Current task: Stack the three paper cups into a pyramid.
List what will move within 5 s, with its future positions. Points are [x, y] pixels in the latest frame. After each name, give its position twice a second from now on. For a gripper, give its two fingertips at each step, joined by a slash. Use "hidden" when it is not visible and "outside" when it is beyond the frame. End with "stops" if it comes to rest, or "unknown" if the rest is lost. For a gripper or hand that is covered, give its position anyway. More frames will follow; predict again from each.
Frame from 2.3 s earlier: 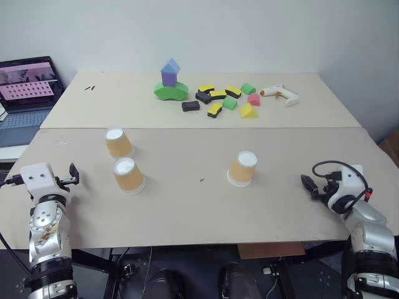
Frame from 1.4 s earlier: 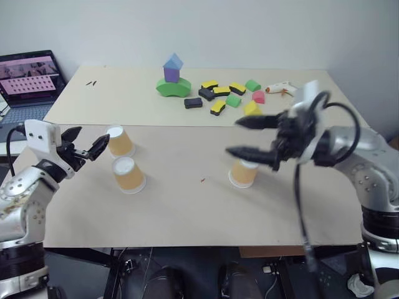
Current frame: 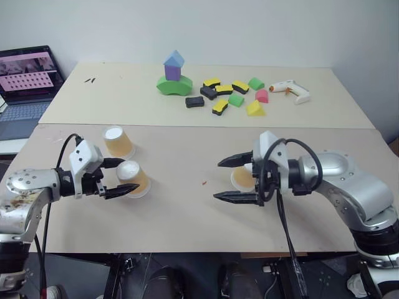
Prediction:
brown paper cup: [133, 179] [142, 174] [184, 170] [212, 173] [213, 173] [213, 173] [215, 173] [216, 174] [215, 174] stops
brown paper cup: [118, 143] [121, 143] [123, 143] [121, 143] [122, 143] [123, 143] [127, 142] [126, 141] [127, 139] [130, 138] [157, 150]
left gripper: [140, 185]/[127, 161] [146, 177]/[134, 156] [186, 173]/[176, 151] [213, 169]/[204, 147] [208, 151]/[196, 129] [203, 132]/[187, 111] [163, 144]/[134, 138] [139, 149]/[108, 149] [138, 132]/[110, 132] [140, 128]/[117, 127] [166, 146]/[149, 135]
right gripper: [213, 196]/[217, 165] [214, 190]/[220, 161] [217, 181]/[224, 153] [219, 175]/[229, 148] [220, 174]/[231, 148] [222, 173]/[233, 148] [220, 171]/[232, 147] [218, 170]/[230, 146] [218, 169]/[230, 146] [218, 169]/[230, 146] [220, 169]/[233, 147]

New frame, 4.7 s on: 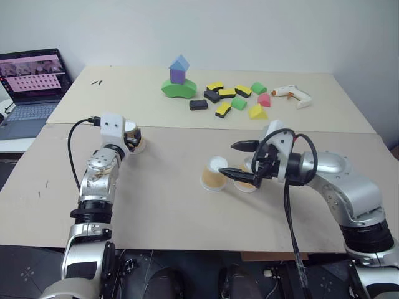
brown paper cup: [214, 174] [211, 174] [217, 173] [222, 173] stops
brown paper cup: [132, 138] [175, 158] [186, 167] [195, 174] stops
brown paper cup: [248, 174] [244, 173] [247, 174] [249, 175] [250, 175] [251, 175] [248, 174] [248, 173] [248, 173] [252, 170] [263, 151]
left gripper: [139, 128]/[119, 127] [184, 157]/[170, 140] [195, 169]/[183, 149] [204, 178]/[195, 156] [195, 174]/[188, 147] [189, 158]/[186, 127] [195, 152]/[191, 120] [196, 150]/[191, 118] [196, 149]/[190, 118] [194, 152]/[188, 121] [183, 161]/[175, 134]
right gripper: [218, 169]/[231, 146] [221, 169]/[234, 147] [226, 167]/[241, 146] [231, 168]/[247, 146] [238, 167]/[253, 146] [252, 172]/[268, 153] [255, 177]/[269, 161] [246, 174]/[261, 156] [240, 173]/[254, 156] [245, 166]/[255, 152] [258, 148]/[267, 129]

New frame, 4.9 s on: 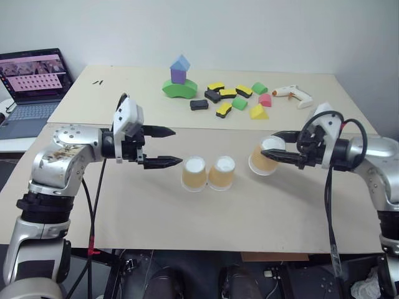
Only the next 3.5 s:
brown paper cup: [267, 156] [248, 134] [215, 155] [212, 151] [209, 150] stops
left gripper: [183, 160]/[176, 133] [181, 163]/[174, 136] [180, 165]/[173, 138] [180, 166]/[173, 138] [181, 166]/[174, 138] [181, 166]/[174, 138] [180, 160]/[170, 133] [117, 143]/[86, 146]
right gripper: [261, 152]/[271, 135] [249, 130]/[251, 107] [212, 152]/[211, 130] [208, 149]/[208, 128] [205, 148]/[204, 128] [206, 151]/[205, 127] [217, 114]/[221, 85] [294, 147]/[319, 144]

